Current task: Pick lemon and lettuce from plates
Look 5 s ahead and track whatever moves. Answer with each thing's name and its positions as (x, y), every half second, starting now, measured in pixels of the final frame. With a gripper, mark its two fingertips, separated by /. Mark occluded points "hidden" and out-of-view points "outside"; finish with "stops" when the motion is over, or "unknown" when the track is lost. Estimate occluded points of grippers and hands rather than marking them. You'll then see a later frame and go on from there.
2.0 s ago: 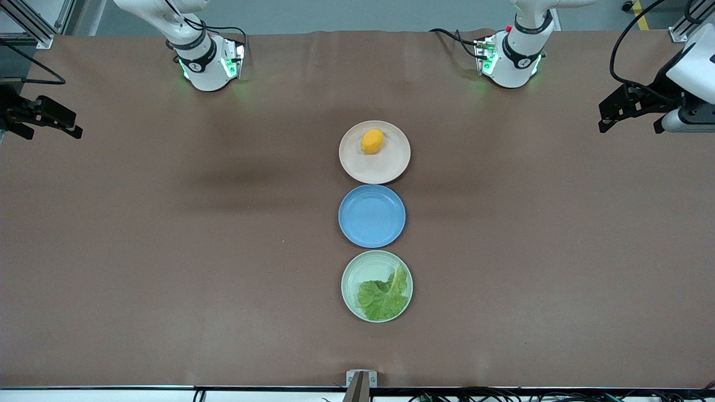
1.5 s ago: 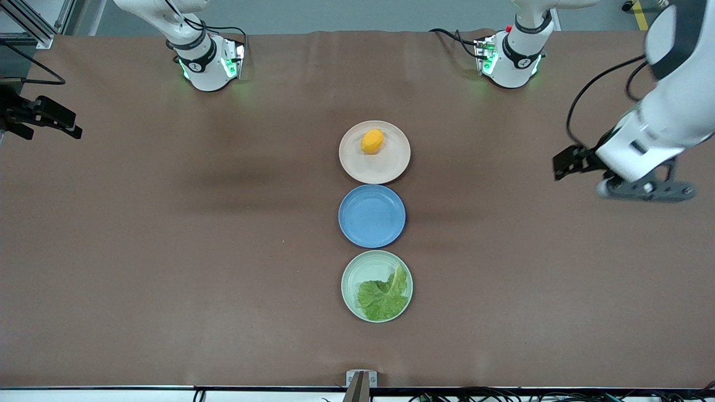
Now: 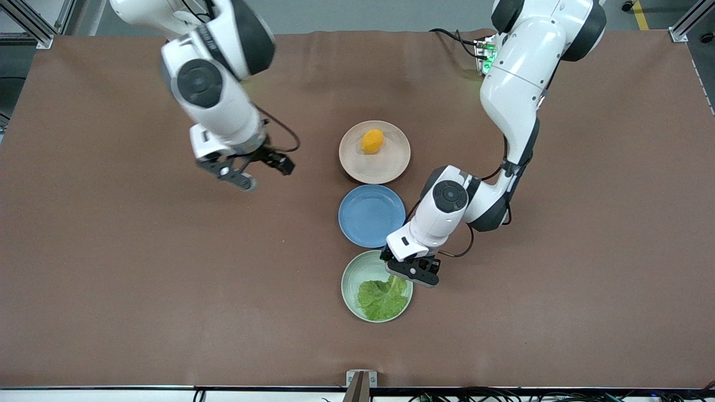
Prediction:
yellow lemon: (372, 141) (372, 141) (372, 141) (372, 142) (371, 143) (369, 148) (331, 176) (258, 213) (213, 233) (204, 240) (195, 247)
green lettuce leaf: (383, 296) (383, 296) (382, 296) (381, 295) (393, 301) (430, 310) (503, 300) (528, 278) (530, 271) stops
robot's left gripper: (387, 267)/(416, 278) (380, 273)/(405, 283) (379, 271)/(400, 281) (376, 271)/(393, 279) (387, 279)/(388, 279) (438, 290)/(439, 290) (521, 280)/(523, 280) (534, 253)/(538, 253) (535, 240)/(562, 241) (554, 223)/(591, 221) (579, 206)/(622, 202)
robot's right gripper: (253, 156)/(284, 171) (330, 137)/(357, 151) (353, 141)/(376, 155) (361, 129)/(384, 144) (361, 135)/(382, 149) (365, 140)/(379, 149) (333, 168)/(350, 176) (246, 212)/(266, 216) (187, 233)/(207, 234) (183, 244)/(202, 243) (183, 247)/(202, 246)

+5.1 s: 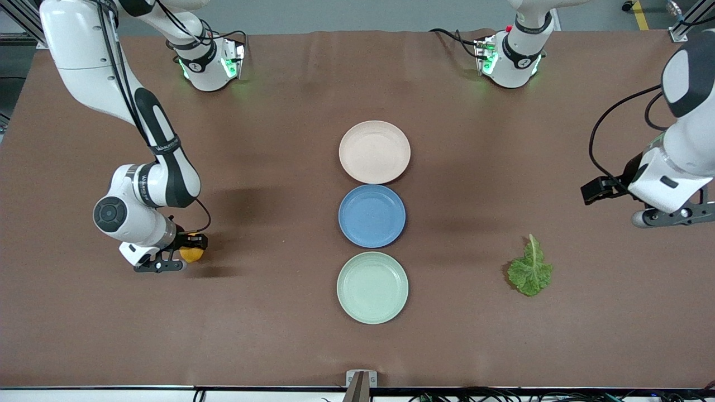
robot's left gripper: (588, 201)/(632, 196) (619, 189)/(666, 182) (630, 184)/(679, 176) (635, 182)/(685, 174) (628, 183)/(677, 175) (623, 188)/(671, 180) (627, 187)/(675, 179) (626, 179)/(674, 171) (628, 153)/(677, 146) (629, 124)/(676, 118) (625, 122)/(673, 117)
robot's right gripper: (183, 247)/(202, 247) (184, 252)/(202, 251) (176, 255)/(205, 253) (148, 251)/(180, 250) (94, 223)/(130, 222) (56, 203)/(96, 203) (38, 199)/(79, 200) (29, 179)/(73, 179) (37, 158)/(80, 158) (36, 145)/(80, 146) (23, 131)/(68, 132)

